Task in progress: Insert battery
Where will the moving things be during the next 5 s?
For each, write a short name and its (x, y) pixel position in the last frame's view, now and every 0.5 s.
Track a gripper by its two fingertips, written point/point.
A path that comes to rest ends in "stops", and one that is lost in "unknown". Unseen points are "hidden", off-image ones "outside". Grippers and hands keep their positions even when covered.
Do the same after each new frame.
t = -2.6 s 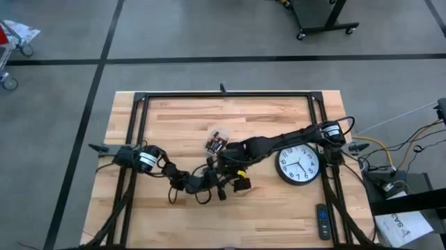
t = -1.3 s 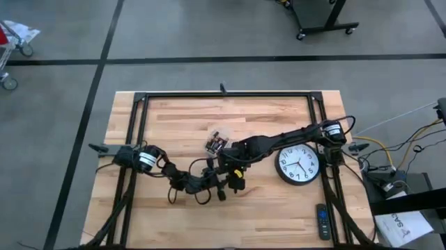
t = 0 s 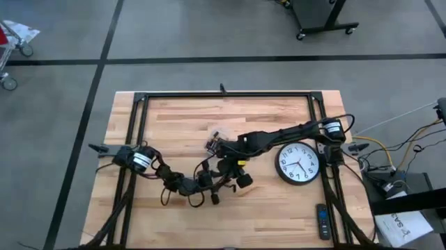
left gripper: (227, 179)/(226, 174) (226, 181)/(224, 176) (224, 183)/(223, 178) (222, 185)/(222, 179) (222, 185)/(221, 180) (221, 186)/(220, 181) (221, 186)/(220, 181) (220, 185)/(219, 180) (217, 181)/(216, 176) (215, 177)/(213, 172) (215, 176)/(213, 170)
right gripper: (227, 176)/(224, 174) (227, 177)/(224, 174) (226, 177)/(224, 174) (225, 178)/(222, 175) (224, 179)/(222, 176) (224, 179)/(221, 176) (224, 180)/(221, 177) (222, 180)/(220, 177) (218, 178)/(216, 175) (213, 176)/(213, 172) (213, 175)/(212, 172)

